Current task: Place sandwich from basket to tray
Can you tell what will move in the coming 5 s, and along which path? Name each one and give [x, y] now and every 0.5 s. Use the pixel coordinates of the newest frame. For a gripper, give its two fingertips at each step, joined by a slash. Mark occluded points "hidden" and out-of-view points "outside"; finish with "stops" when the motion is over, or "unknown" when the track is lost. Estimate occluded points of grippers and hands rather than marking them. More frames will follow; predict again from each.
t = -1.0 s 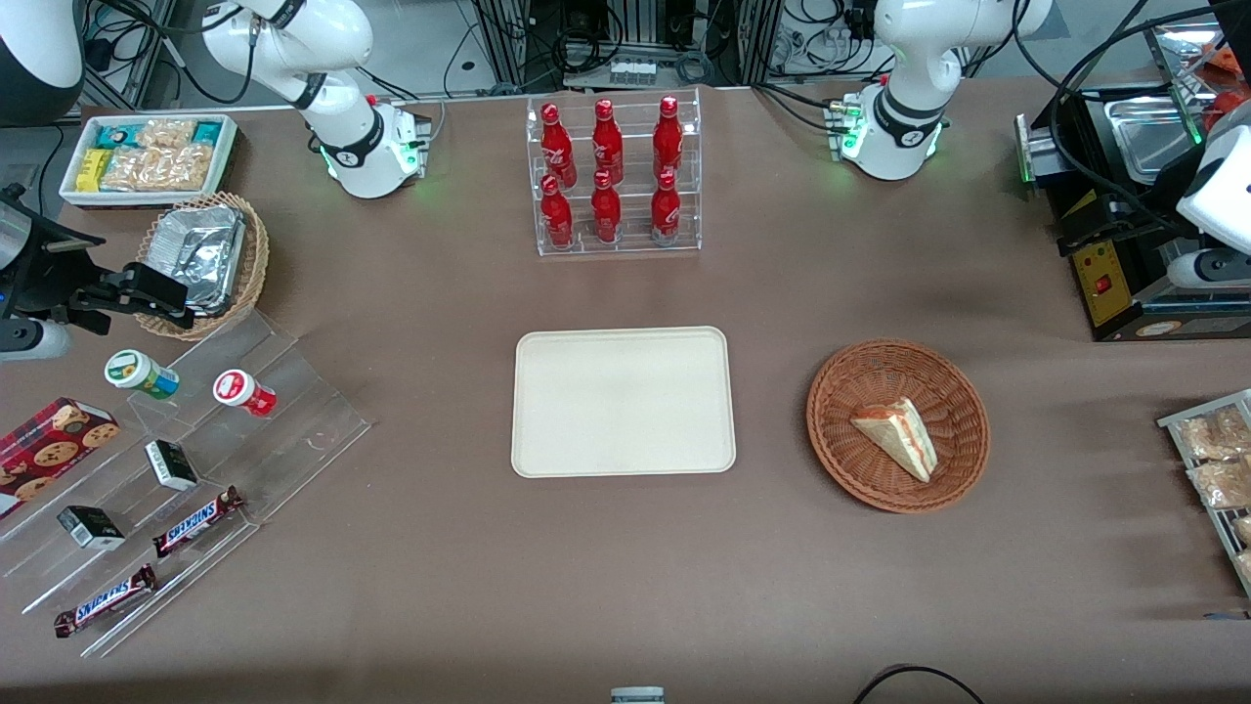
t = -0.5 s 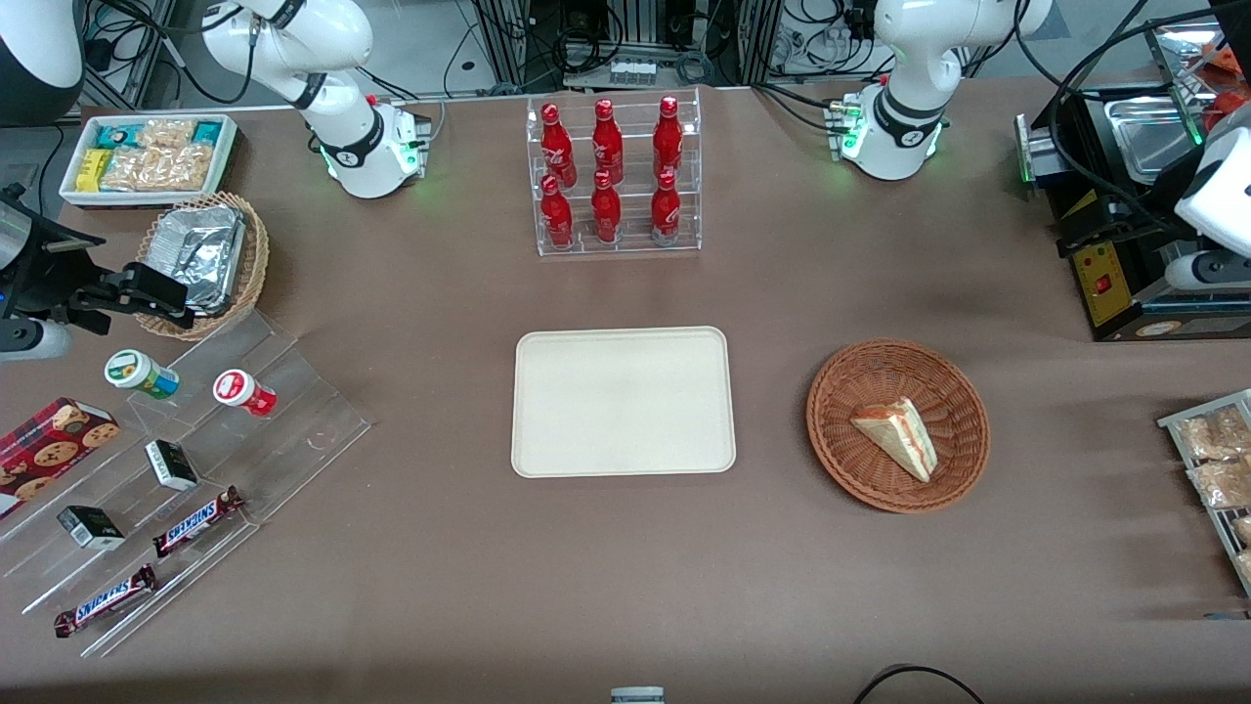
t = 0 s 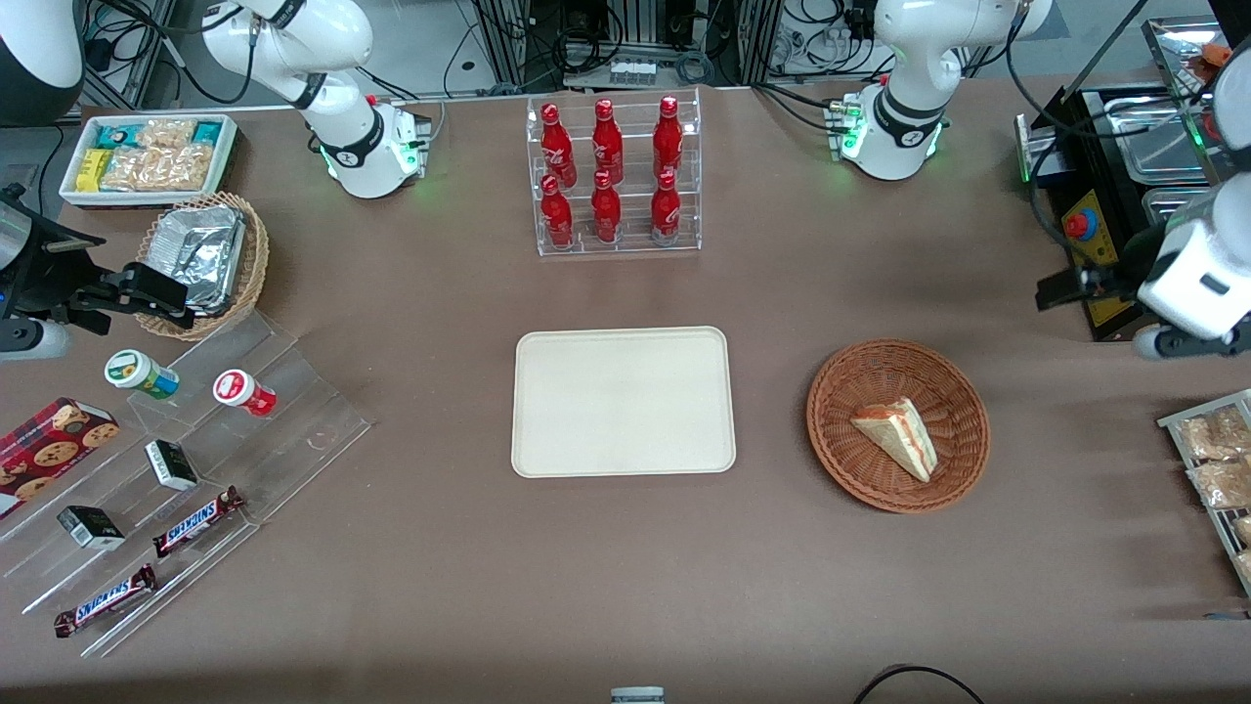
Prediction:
triangular sandwich: [897, 434] [897, 434] [897, 434] [897, 434] [897, 434] [897, 434] [897, 434] [883, 413] [833, 392] [751, 390] [688, 388]
gripper: [1043, 301]/[1118, 291] [1015, 356]/[1080, 336] [968, 399]/[1017, 370] [929, 418]/[969, 383] [903, 430]/[939, 394] [888, 436]/[923, 401] [897, 431]/[909, 418] [914, 402]/[921, 396] [830, 364]/[838, 360] [746, 356]/[755, 354] [681, 361]/[689, 360]

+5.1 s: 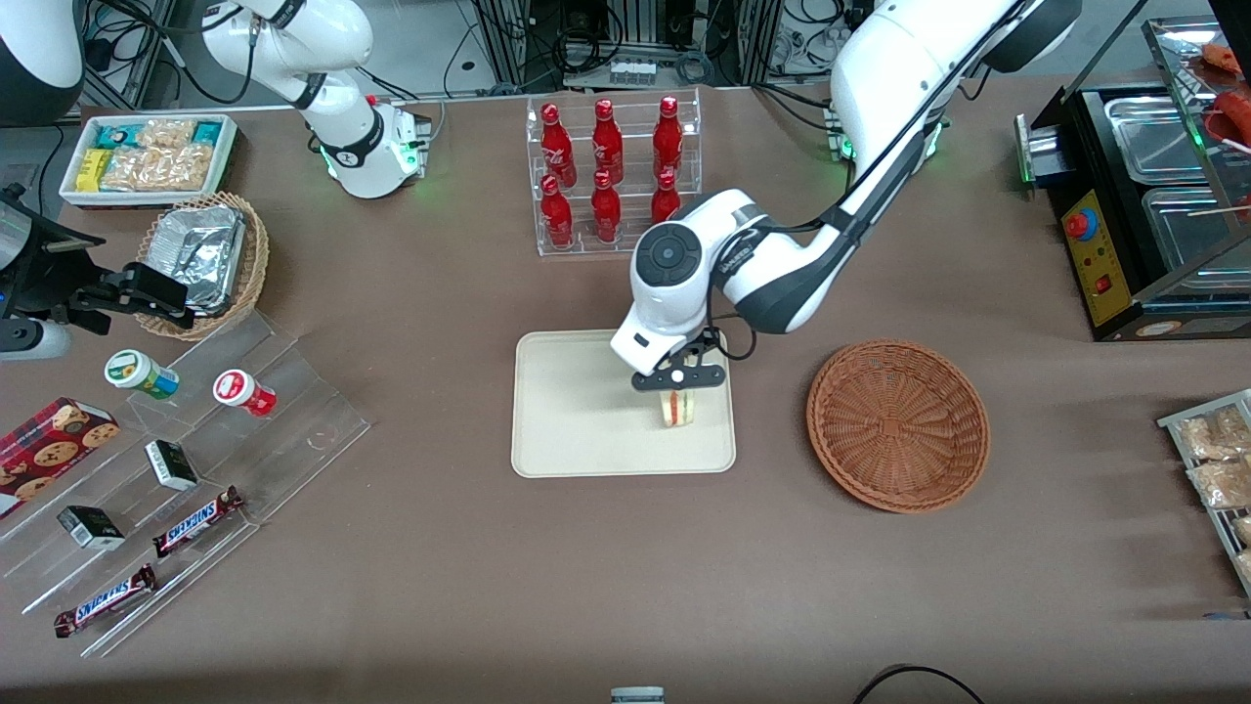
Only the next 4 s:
triangular sandwich: [674, 387] [656, 387] [647, 393] stops
gripper: [673, 361]/[681, 360] [655, 361]/[663, 361] [647, 375]/[655, 374] [638, 379]/[662, 377] [625, 373]/[681, 364] [682, 362]/[744, 341] [771, 345]/[836, 317] [893, 312]/[967, 290] [1008, 291]/[1089, 277]

